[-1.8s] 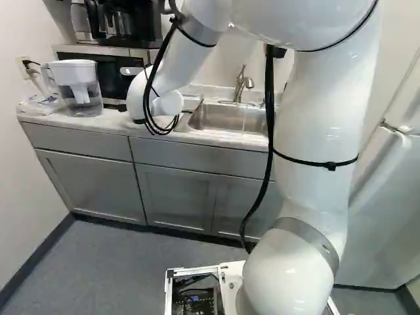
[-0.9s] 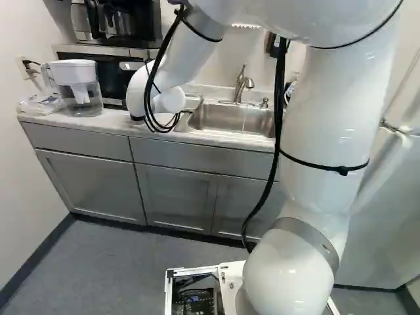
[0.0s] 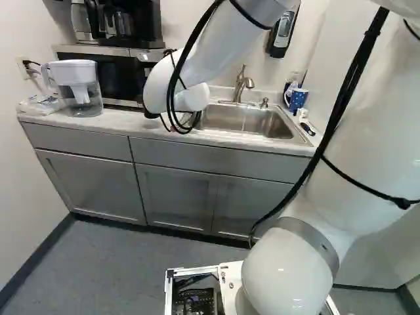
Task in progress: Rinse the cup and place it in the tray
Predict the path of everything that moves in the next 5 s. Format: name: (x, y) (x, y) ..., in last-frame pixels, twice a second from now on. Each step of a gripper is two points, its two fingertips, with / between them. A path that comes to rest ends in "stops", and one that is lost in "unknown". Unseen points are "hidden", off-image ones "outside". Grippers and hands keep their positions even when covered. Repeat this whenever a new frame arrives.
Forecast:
white cup: hidden hidden hidden hidden hidden hidden hidden hidden (247, 109) (253, 110) (258, 111)
robot gripper: (156, 87)/(177, 88) (168, 88)/(189, 89) (179, 89)/(200, 90) (189, 89)/(210, 90) (200, 91)/(221, 92) (210, 93)/(231, 94) (220, 99)/(241, 100) (229, 104)/(250, 105) (236, 106)/(257, 107) (242, 107)/(263, 108) (247, 108)/(268, 109)

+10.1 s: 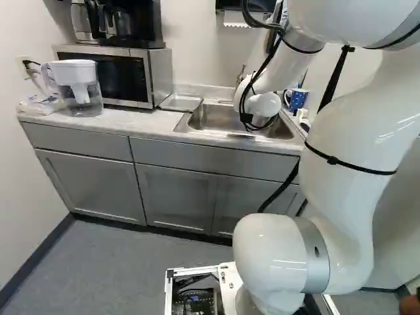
white cup: (260, 111) (260, 111) (260, 111) (260, 111) (260, 111) (260, 111) (259, 111) (254, 110) (246, 108) (239, 104) (234, 101)
robot gripper: (249, 108)/(270, 109) (249, 108)/(270, 109) (249, 108)/(270, 109) (249, 108)/(270, 109) (249, 108)/(270, 109) (249, 108)/(270, 109) (249, 108)/(270, 109) (243, 107)/(264, 108) (235, 105)/(256, 106) (228, 101)/(249, 102) (222, 94)/(243, 96)

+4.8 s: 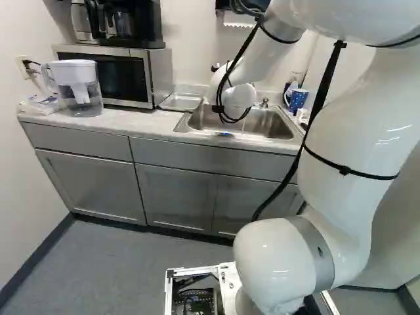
robot gripper: (224, 98)/(245, 99) (218, 89)/(239, 91) (215, 83)/(235, 86) (213, 79)/(233, 85) (213, 76)/(231, 85) (214, 74)/(229, 87) (217, 72)/(227, 89) (220, 71)/(224, 91) (223, 71)/(220, 91) (225, 72)/(218, 90) (228, 72)/(216, 89)

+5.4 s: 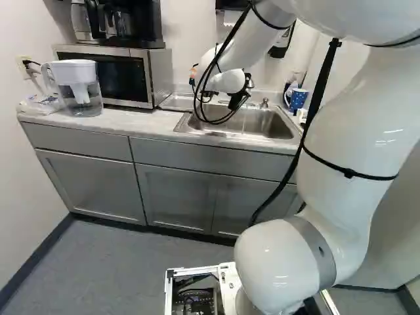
robot gripper: (228, 72)/(216, 89) (228, 72)/(216, 89) (228, 72)/(216, 89) (225, 71)/(219, 90) (222, 71)/(222, 91) (219, 71)/(225, 90) (216, 73)/(228, 89) (214, 74)/(230, 87) (212, 77)/(232, 84) stops

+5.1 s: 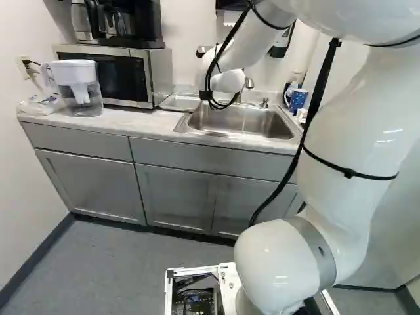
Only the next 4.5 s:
robot gripper: (211, 79)/(232, 81) (206, 77)/(226, 79) (197, 77)/(216, 78) (188, 82)/(206, 83) (184, 89)/(201, 90) (184, 89)/(201, 91) (182, 89)/(203, 91) (178, 89)/(206, 91) (174, 89)/(208, 91) (173, 87)/(209, 88)

